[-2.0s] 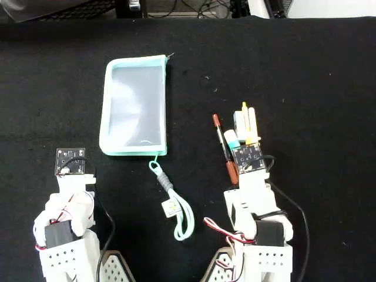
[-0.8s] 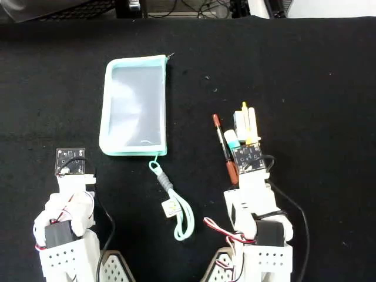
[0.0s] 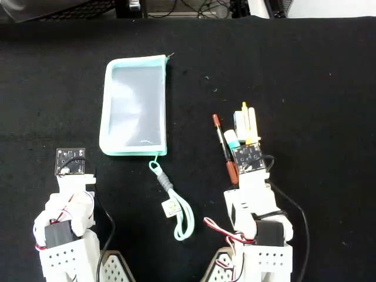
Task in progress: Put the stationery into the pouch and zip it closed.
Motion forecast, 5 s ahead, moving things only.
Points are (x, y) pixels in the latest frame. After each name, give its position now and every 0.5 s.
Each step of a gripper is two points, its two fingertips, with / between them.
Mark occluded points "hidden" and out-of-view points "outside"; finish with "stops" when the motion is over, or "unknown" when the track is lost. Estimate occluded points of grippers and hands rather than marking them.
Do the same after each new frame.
left gripper: (74, 189)/(81, 189) (74, 189)/(81, 189) (74, 189)/(81, 189) (74, 189)/(81, 189) (74, 189)/(81, 189) (70, 182)/(78, 182) (67, 175)/(75, 175) (67, 177)/(76, 177) (65, 177)/(75, 177) stops
right gripper: (241, 188)/(248, 187) (241, 188)/(248, 187) (241, 188)/(248, 187) (241, 188)/(248, 187) (241, 188)/(248, 187) (241, 188)/(248, 187) (241, 188)/(248, 187) (241, 188)/(248, 187) (228, 188)/(236, 185) (210, 186)/(222, 177) (224, 118)/(267, 97)

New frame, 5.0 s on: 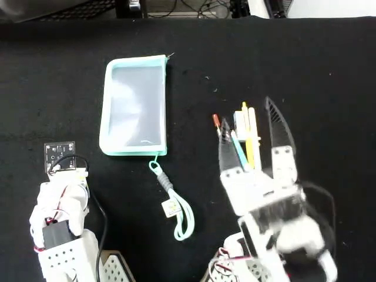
clear pouch with mint trim: (135, 106) (135, 106) (135, 106) (136, 111) (140, 114) (147, 114) (150, 116) (144, 115) (139, 127) (132, 138) (128, 147)
left gripper: (63, 177)/(76, 177) (63, 177)/(76, 177) (63, 177)/(76, 177) (63, 177)/(76, 177) (55, 162)/(69, 161) (41, 136)/(56, 132) (46, 108)/(61, 104) (93, 121)/(109, 121) (111, 125)/(125, 129) (92, 121)/(105, 125) (56, 113)/(73, 111)
right gripper: (224, 118)/(267, 97) (157, 157)/(179, 140) (154, 170)/(169, 158) (157, 175)/(167, 167) (163, 164)/(172, 157) (169, 146)/(177, 138) (164, 135)/(172, 125) (149, 110)/(158, 98) (133, 104)/(142, 90) (126, 120)/(134, 106) (127, 138)/(133, 125)

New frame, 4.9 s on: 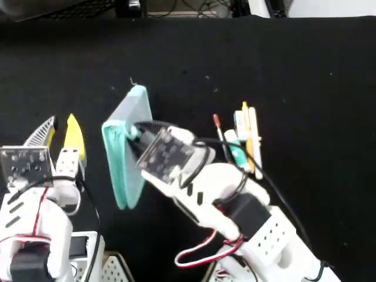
clear pouch with mint trim: (128, 146) (127, 150) (133, 154) (134, 156) (135, 159) (134, 160) (132, 161) (132, 161) (130, 159) (130, 155) (130, 155)
left gripper: (55, 116)/(72, 114) (61, 101)/(78, 100) (92, 115)/(107, 119) (86, 130)/(105, 136) (79, 145)/(104, 153) (85, 152)/(107, 161) (92, 154)/(109, 164) (98, 157)/(121, 170) (106, 160)/(127, 173) (100, 161)/(125, 175) (106, 161)/(128, 175)
right gripper: (127, 137)/(134, 124) (126, 142)/(132, 129) (132, 146)/(137, 133) (132, 155)/(137, 142) (132, 164)/(137, 150) (133, 169)/(138, 155) (134, 171)/(139, 157) (134, 171)/(139, 157) (136, 169)/(140, 156) (137, 164)/(143, 150) (137, 164)/(143, 150)

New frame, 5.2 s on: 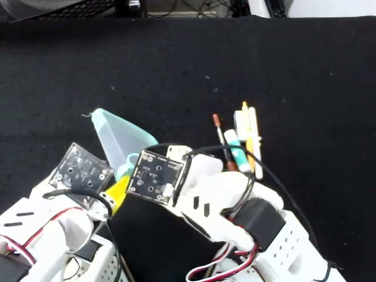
clear pouch with mint trim: (130, 155) (130, 150) (129, 144) (131, 144) (138, 152) (140, 152) (142, 153) (142, 152) (144, 150) (150, 153) (159, 158)
left gripper: (107, 161)/(129, 175) (110, 159)/(127, 170) (116, 163)/(122, 168) (119, 166)/(124, 170) (86, 146)/(90, 149) (87, 141)/(91, 143) (100, 141)/(104, 144) (102, 143)/(106, 145) (99, 141)/(105, 144) (95, 140)/(108, 143) (84, 140)/(110, 147)
right gripper: (137, 164)/(143, 150) (138, 164)/(143, 151) (139, 165)/(144, 152) (154, 180)/(159, 167) (185, 153)/(192, 140) (185, 139)/(192, 126) (187, 144)/(194, 132) (194, 144)/(202, 132) (205, 137)/(213, 124) (212, 136)/(221, 123) (208, 137)/(217, 125)

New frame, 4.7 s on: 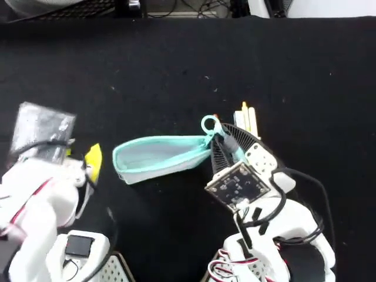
clear pouch with mint trim: (160, 157) (159, 159) (156, 157) (154, 155) (151, 153) (150, 157) (147, 158) (133, 151) (122, 145) stops
left gripper: (75, 139)/(98, 143) (92, 141)/(120, 150) (97, 142)/(118, 149) (102, 142)/(115, 147) (107, 143)/(112, 146) (107, 144)/(112, 147) (103, 144)/(108, 147) (89, 142)/(94, 145) (78, 141)/(82, 143) stops
right gripper: (212, 136)/(222, 123) (204, 138)/(213, 126) (200, 134)/(209, 122) (196, 129)/(205, 118) (192, 125)/(200, 113) (179, 137)/(186, 121) (174, 145)/(182, 127) (205, 139)/(225, 123) (228, 134)/(255, 121) (221, 133)/(241, 124) (219, 136)/(236, 127)

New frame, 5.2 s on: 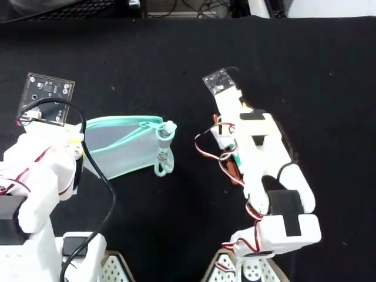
brown-capped marker: (225, 149) (227, 154) (226, 154) (228, 152) (226, 147) (220, 139) (215, 130) (201, 111) (178, 100) (128, 120) (128, 140)
green and white glue stick: (237, 152) hidden hidden hidden hidden hidden (241, 160) (241, 160) (241, 160) hidden (241, 160)
right gripper: (219, 136)/(235, 128) (218, 147)/(229, 141) (217, 147)/(226, 142) (217, 144)/(225, 138) (214, 139)/(223, 133) (211, 132)/(219, 127) (208, 126)/(216, 120) (196, 106)/(208, 97) (172, 95)/(187, 82) (116, 121)/(125, 106) (115, 144)/(122, 133)

